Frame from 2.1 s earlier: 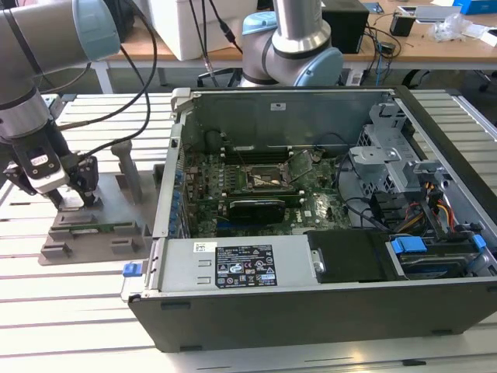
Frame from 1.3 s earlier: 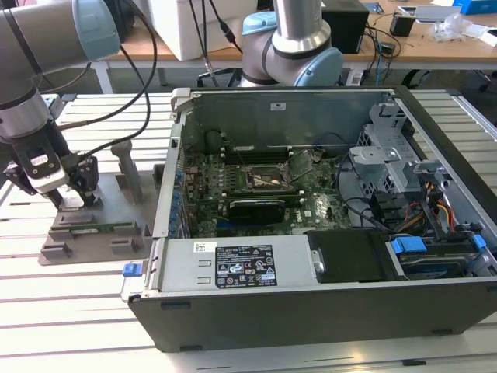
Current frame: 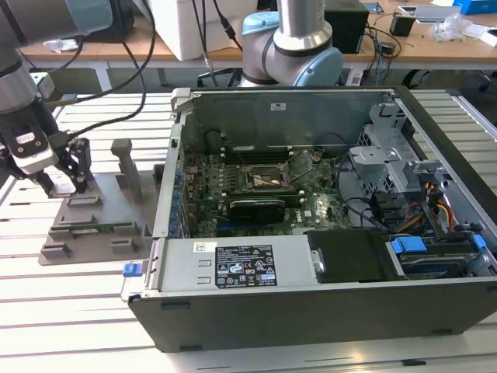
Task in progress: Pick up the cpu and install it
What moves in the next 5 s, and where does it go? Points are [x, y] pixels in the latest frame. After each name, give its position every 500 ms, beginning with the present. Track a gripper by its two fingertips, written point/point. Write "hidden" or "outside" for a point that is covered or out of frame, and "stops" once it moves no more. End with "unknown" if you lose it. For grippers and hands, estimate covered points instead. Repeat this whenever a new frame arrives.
square silver CPU: [63, 187] [57, 178] [52, 168] [46, 159] [40, 149] [34, 139] [28, 129] [33, 127] [46, 126] [74, 125] [95, 124]
gripper: [77, 189]/[50, 191] [71, 180]/[44, 182] [67, 173]/[39, 175] [62, 163]/[32, 165] [56, 153]/[26, 155] [50, 143]/[19, 145] [43, 131]/[11, 133] [44, 131]/[12, 133] [65, 131]/[33, 133] [90, 130]/[58, 132] [110, 130]/[78, 132]

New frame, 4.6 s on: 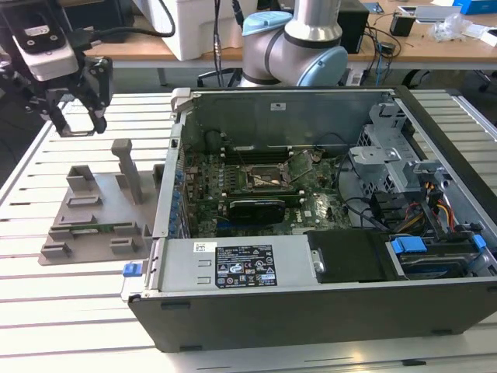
square silver CPU: [79, 124] [99, 124] [117, 123] [133, 123] [149, 123] [161, 123] [171, 123] [186, 124] [201, 128] [218, 133] [233, 137]
gripper: [97, 130]/[65, 132] [113, 130]/[82, 132] [131, 129]/[99, 131] [147, 129]/[115, 131] [161, 128]/[130, 130] [175, 128]/[144, 130] [185, 128]/[155, 130] [199, 129]/[168, 131] [213, 134]/[183, 136] [233, 138]/[204, 140] [244, 142]/[216, 143]

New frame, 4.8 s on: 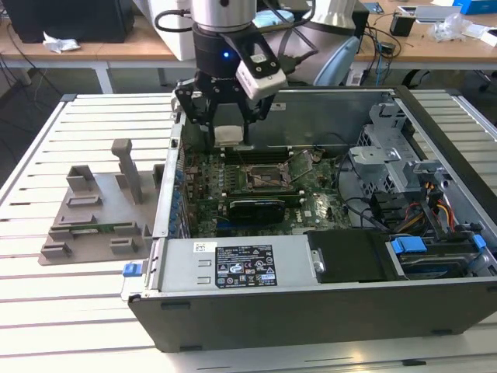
square silver CPU: [228, 135] [239, 139] [249, 144] [258, 146] [264, 149] [267, 152] [270, 155] [274, 156] stops
gripper: [240, 140]/[212, 142] [252, 144]/[225, 146] [261, 149]/[235, 151] [268, 151]/[242, 152] [273, 153]/[248, 154] [276, 155]/[251, 157] [278, 161]/[254, 162] [281, 160]/[258, 161] stops

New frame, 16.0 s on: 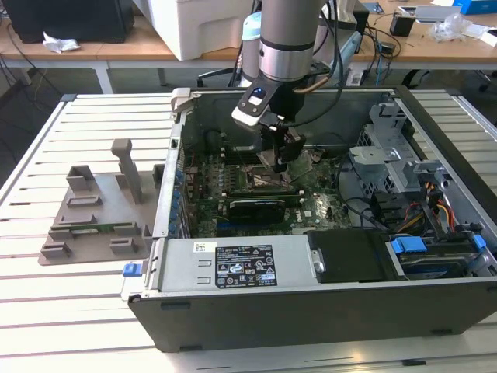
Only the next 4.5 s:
square silver CPU: [271, 159] [271, 159] [271, 159] [271, 159] [270, 160] [268, 162] [266, 165] [265, 167] [265, 169] [265, 172]
gripper: [275, 169]/[265, 154] [274, 169]/[265, 154] [273, 170]/[266, 154] [273, 170]/[266, 154] [272, 170]/[267, 154] [271, 170]/[267, 154] [270, 173]/[267, 158] [262, 177]/[259, 162] [262, 179]/[260, 164] [263, 182]/[261, 166]

